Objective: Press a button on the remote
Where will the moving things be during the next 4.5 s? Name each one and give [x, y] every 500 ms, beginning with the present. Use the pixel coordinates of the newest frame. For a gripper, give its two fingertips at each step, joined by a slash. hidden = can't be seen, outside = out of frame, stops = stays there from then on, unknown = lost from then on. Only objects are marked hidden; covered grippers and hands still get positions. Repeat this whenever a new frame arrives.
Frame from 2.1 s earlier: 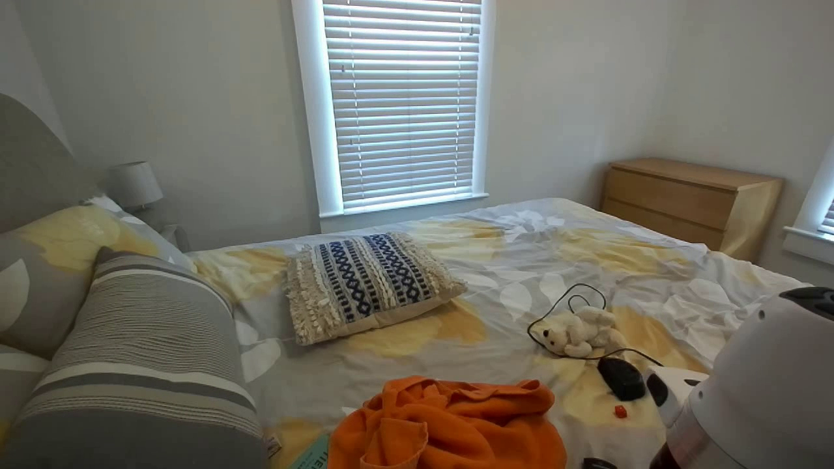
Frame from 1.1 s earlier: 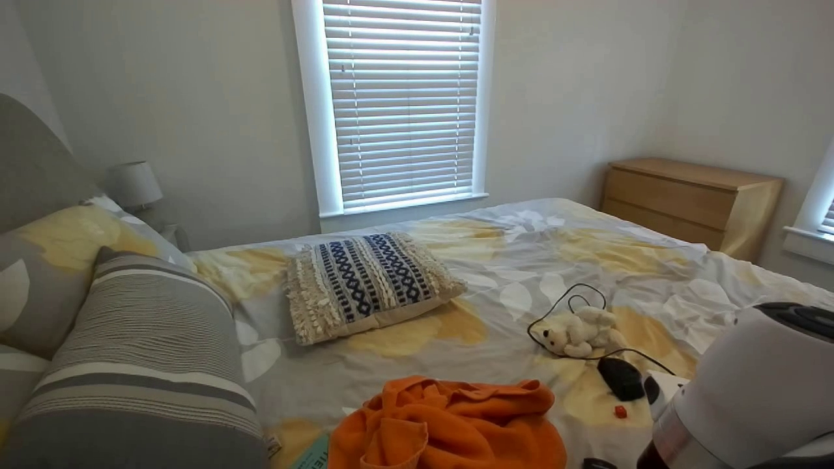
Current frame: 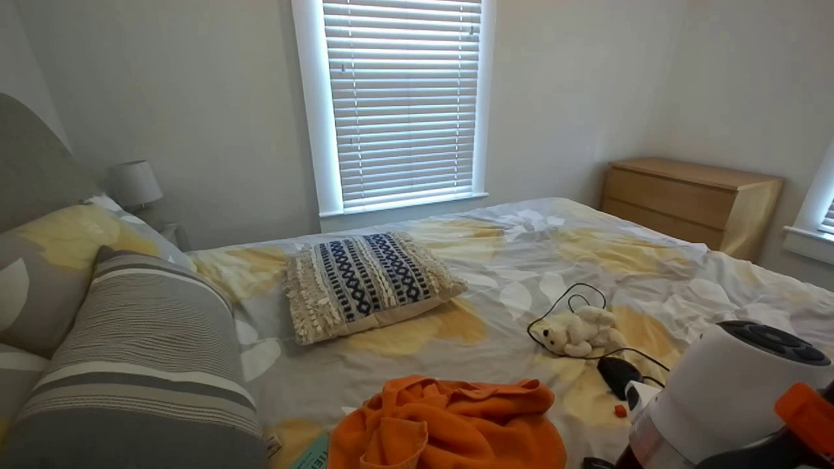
gripper: outside outside outside outside outside outside outside outside outside [701, 419]/[671, 466]

